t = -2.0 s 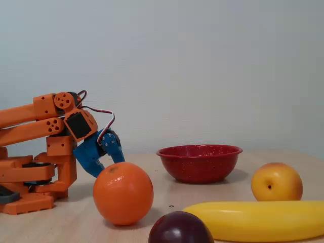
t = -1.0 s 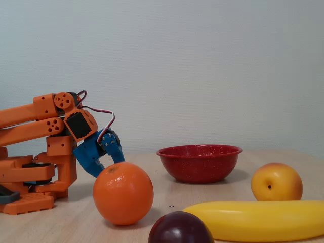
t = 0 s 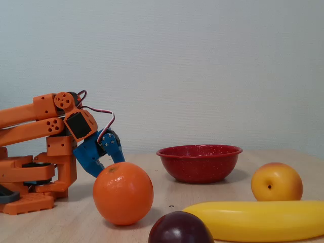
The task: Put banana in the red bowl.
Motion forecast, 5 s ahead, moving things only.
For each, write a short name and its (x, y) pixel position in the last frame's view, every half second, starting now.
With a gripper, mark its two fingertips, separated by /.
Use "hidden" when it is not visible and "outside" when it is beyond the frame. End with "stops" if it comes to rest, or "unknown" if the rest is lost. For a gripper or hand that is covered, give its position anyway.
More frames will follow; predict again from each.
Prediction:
gripper: (119, 197)/(119, 197) (116, 201)/(116, 201) (116, 196)/(116, 196) (124, 176)/(124, 176) (141, 158)/(141, 158) (165, 138)/(165, 138) (176, 144)/(186, 141) (187, 171)/(211, 163) (207, 195)/(235, 179) (228, 228)/(247, 206) outside/(257, 223)

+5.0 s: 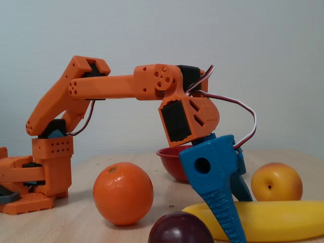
yellow banana: (265, 221) (265, 221) (265, 221) (272, 222) (270, 222) (263, 220) (266, 218) (263, 210) (251, 171) (227, 133) (189, 92)
gripper: outside/(257, 223) (249, 239)/(262, 216) outside/(272, 228) outside/(276, 240) outside/(271, 241) outside/(255, 236) outside/(261, 232) (248, 227)/(260, 215) (239, 192)/(250, 183) (209, 151)/(223, 144) (171, 115)/(189, 109)

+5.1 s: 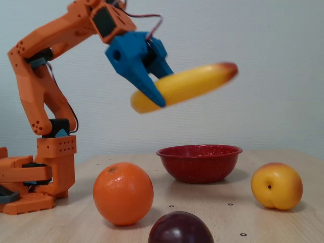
yellow banana: (183, 87) (155, 74) (174, 85) (195, 96) (194, 110) (191, 124) (190, 138) (193, 146) (191, 147) (183, 147) (183, 147)
red speckled bowl: (199, 163) (199, 163) (199, 163) (199, 163) (199, 163) (199, 163) (200, 163) (203, 163) (207, 162) stops
gripper: (167, 109)/(184, 104) (136, 97)/(155, 91) (160, 105)/(174, 98) (187, 111)/(195, 104) (189, 119)/(194, 112) (183, 137)/(189, 133) (183, 150)/(188, 146) (193, 158)/(197, 153) (197, 161)/(198, 156) (193, 159)/(195, 151) (216, 123)/(218, 111)

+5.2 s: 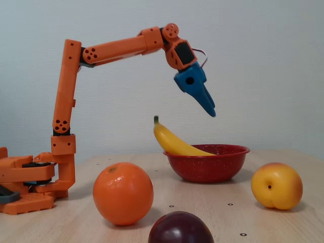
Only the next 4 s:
gripper: (214, 116)/(216, 108) (210, 95)/(210, 95) (190, 100)/(190, 100) (154, 138)/(154, 138) (131, 179)/(131, 178) (123, 192)/(123, 192) (121, 196)/(121, 196) stops

